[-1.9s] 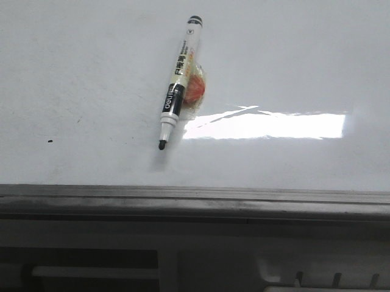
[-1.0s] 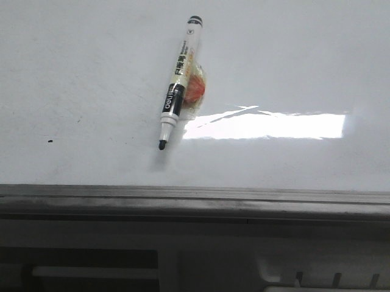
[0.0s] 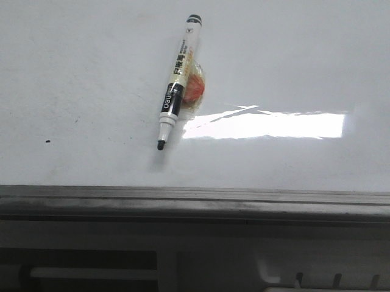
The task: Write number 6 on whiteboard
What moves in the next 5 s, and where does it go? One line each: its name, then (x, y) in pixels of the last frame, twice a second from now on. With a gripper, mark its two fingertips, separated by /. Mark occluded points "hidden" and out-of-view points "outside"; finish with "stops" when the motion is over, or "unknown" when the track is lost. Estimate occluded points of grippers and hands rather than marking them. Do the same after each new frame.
whiteboard marker with taped red magnet: (180, 82) (180, 82) (180, 82) (185, 81) (195, 79) (206, 76) (206, 100) (205, 106) (261, 33) (287, 21) (301, 30)
left gripper: outside outside (138, 83)/(89, 92) (178, 102)/(137, 102) (172, 117)/(145, 104) (166, 131)/(152, 106) (161, 154)/(150, 126) (169, 155)/(149, 126) outside outside outside
right gripper: outside outside outside outside outside (288, 15)/(311, 9) (192, 54)/(229, 64) (179, 66)/(210, 79) outside outside (305, 11)/(323, 15)

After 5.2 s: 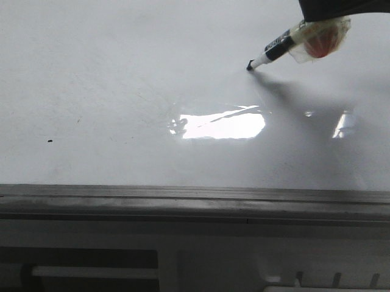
whiteboard marker with taped red magnet: (307, 33) (336, 116) (350, 86) (318, 89) (262, 41) (227, 74) (217, 84) (196, 64) (177, 63) (175, 63) (180, 72)
left gripper: outside outside outside outside (85, 100)/(93, 55) (130, 119)/(122, 73) (203, 151)/(170, 103) (212, 116)/(169, 91) (194, 96)/(160, 89) (193, 92)/(159, 91) (201, 93)/(163, 96)
right gripper: (305, 11)/(323, 15) (328, 92)/(349, 99) (344, 62)/(364, 70) (311, 63)/(331, 72) (218, 27)/(247, 36) (210, 31)/(241, 42) (198, 38)/(231, 50) outside outside outside outside

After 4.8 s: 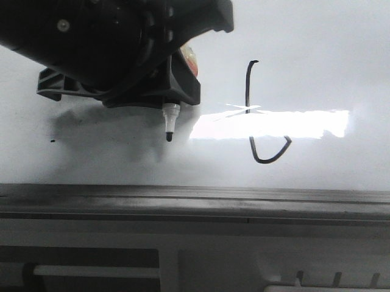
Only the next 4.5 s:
whiteboard marker with taped red magnet: (177, 67) (184, 78) stops
left gripper: (196, 94)/(161, 94) (207, 90)/(166, 99) outside outside outside outside outside outside outside outside

